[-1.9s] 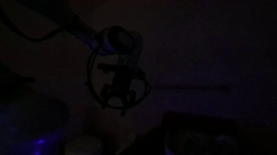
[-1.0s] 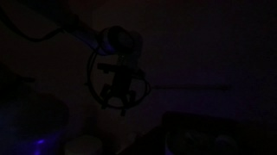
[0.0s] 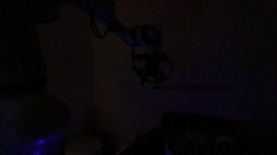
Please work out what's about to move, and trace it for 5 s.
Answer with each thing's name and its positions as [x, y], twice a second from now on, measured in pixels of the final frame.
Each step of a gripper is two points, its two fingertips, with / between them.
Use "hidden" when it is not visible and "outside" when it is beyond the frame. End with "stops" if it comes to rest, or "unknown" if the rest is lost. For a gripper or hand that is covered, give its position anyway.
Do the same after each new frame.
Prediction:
gripper: [156, 88]/[143, 86] [169, 91]/[157, 86] [169, 91]/[157, 86] [178, 98]/[167, 94] [185, 116]/[176, 111] [188, 123]/[183, 118] [180, 126]/[177, 124] [183, 102]/[178, 105] [189, 112]/[181, 113] [180, 125]/[174, 119] [174, 121]/[171, 114]

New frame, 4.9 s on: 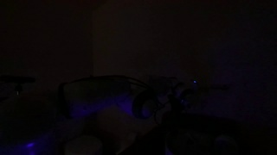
gripper: [173, 122]/[171, 115] [178, 114]/[177, 105] [183, 112]/[185, 105] [195, 111]/[197, 104] [189, 113]/[191, 107] [202, 132]/[203, 126] [204, 145]/[204, 140] [199, 146]/[198, 140] [196, 145]/[195, 141] [193, 145]/[193, 143] [194, 137]/[194, 136]

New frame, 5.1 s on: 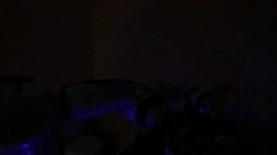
light-colored cloth: [192, 141] [193, 141] [193, 140] [193, 138] [194, 135] [193, 136] [188, 137] [179, 137] [170, 136] [157, 134] [151, 133]
gripper: [194, 135]/[194, 133] [195, 128]/[195, 127] [194, 127]/[194, 125] [191, 123]/[191, 122] [197, 114]/[197, 113] [196, 115]/[196, 114] [184, 125]/[184, 124] [172, 125]/[173, 124] [157, 122]/[157, 121] [144, 118]/[144, 117] [136, 115]/[136, 114]

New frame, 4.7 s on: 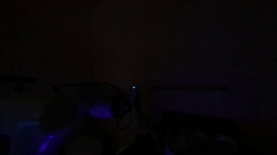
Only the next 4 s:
light-colored cloth: [152, 133] [151, 133] [151, 132] [154, 130] [158, 128] [159, 127] [158, 128] [155, 134] [155, 138]
gripper: [141, 117]/[141, 116] [136, 115]/[136, 114] [143, 116]/[144, 115] [153, 114]/[153, 113] [160, 114]/[162, 113] [162, 116]/[166, 112] [158, 118]/[164, 113] [153, 118]/[158, 112] [143, 123]/[146, 116]

